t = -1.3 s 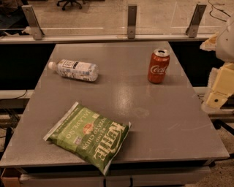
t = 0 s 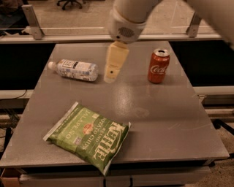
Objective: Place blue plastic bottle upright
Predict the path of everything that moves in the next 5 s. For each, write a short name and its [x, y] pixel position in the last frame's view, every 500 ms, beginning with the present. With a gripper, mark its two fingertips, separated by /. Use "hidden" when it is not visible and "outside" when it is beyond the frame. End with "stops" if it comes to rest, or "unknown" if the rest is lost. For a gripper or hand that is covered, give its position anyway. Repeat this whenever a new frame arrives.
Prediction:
clear plastic bottle with blue and white label: [75, 70] [75, 70] [75, 70] [75, 70] [75, 70] [74, 72] [75, 71] [84, 60] [100, 49] [117, 49] [134, 50]
robot gripper with yellow fingers: [109, 81]/[118, 46] [91, 80]/[101, 47] [73, 80]/[84, 49] [58, 81]/[70, 52] [53, 84]/[66, 57] [58, 81]/[65, 65] [61, 77]/[67, 65] [70, 63]/[75, 53] [84, 50]/[89, 41] [102, 48]/[108, 38] [120, 46]/[127, 36]

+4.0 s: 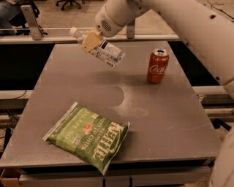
clear plastic bottle with blue and white label: [100, 49] [117, 49] [134, 50] [149, 52] [158, 58] [165, 63] [172, 66] [178, 70] [182, 74] [184, 76] [186, 76]
robot gripper with yellow fingers: [84, 50]/[89, 41] [102, 48]/[108, 38] [120, 46]/[127, 36] [137, 46]/[144, 36] [148, 51]/[154, 42] [158, 56]/[164, 48] [166, 61]/[172, 53] [173, 66]/[179, 57] [178, 72]/[184, 61] [182, 74]/[188, 64] [184, 76]/[190, 65]

